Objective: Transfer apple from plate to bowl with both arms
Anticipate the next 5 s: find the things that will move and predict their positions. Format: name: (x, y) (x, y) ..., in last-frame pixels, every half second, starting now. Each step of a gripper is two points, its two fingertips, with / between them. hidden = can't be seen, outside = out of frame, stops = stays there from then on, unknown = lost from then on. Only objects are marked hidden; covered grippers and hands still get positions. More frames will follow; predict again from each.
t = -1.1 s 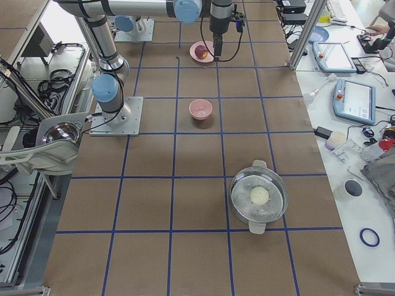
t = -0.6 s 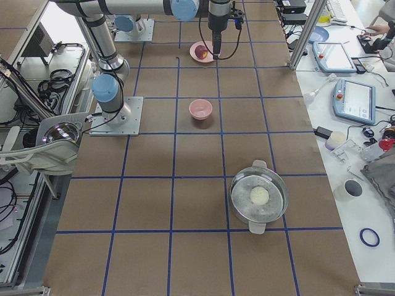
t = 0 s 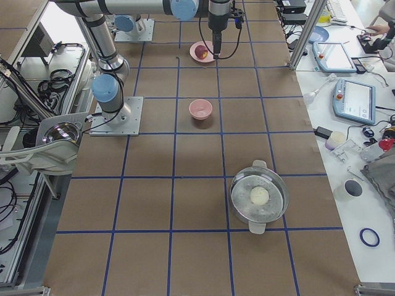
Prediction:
left gripper: outside outside outside outside outside outside outside (200, 41)/(200, 36) (201, 43)/(201, 38) (203, 46)/(203, 42) (205, 50)/(205, 45)
right gripper: (216, 57)/(216, 52) (216, 58)/(216, 53) (216, 58)/(216, 53) (216, 59)/(216, 54) (216, 59)/(216, 54) (215, 69)/(215, 64) (213, 86)/(213, 81) (211, 104)/(212, 99) (208, 111)/(209, 106) (205, 115)/(206, 110) (202, 118)/(203, 114)

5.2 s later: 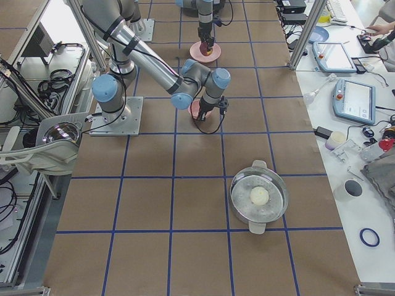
red apple: (206, 49) (209, 44) (213, 40) (215, 37) hidden hidden hidden hidden (201, 76) stops
pink bowl: (199, 109) hidden hidden hidden hidden (202, 77) stops
left gripper: (206, 51)/(206, 46) (210, 46)/(210, 41) (214, 41)/(214, 36) (214, 40)/(214, 36) (211, 45)/(211, 40) (207, 49)/(207, 45) (204, 63)/(204, 59) (202, 73)/(202, 68) (202, 71)/(202, 66) outside outside
right gripper: (201, 120)/(202, 115) (202, 106)/(203, 102) (203, 93)/(203, 89) (205, 87)/(206, 83) (209, 91)/(210, 86) (213, 94)/(213, 89) (213, 98)/(214, 92) (213, 100)/(214, 94) (213, 96)/(214, 91) (214, 86)/(215, 80) (216, 71)/(216, 66)

